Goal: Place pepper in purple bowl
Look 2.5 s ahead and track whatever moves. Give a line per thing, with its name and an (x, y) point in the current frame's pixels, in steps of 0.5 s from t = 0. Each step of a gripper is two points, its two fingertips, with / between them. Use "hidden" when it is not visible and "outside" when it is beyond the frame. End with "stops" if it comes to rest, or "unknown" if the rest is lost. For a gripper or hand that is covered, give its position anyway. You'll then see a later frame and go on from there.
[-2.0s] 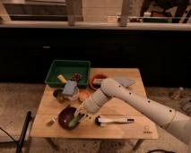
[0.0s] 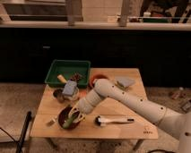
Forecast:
green pepper: (70, 121) (68, 118) (69, 117) (69, 116) (70, 117) (72, 117)
robot's right gripper: (73, 121)/(72, 120) (72, 119)/(71, 118) (72, 117)/(71, 115) (76, 121)/(68, 109) (78, 124)/(66, 107) (79, 125)/(68, 106)

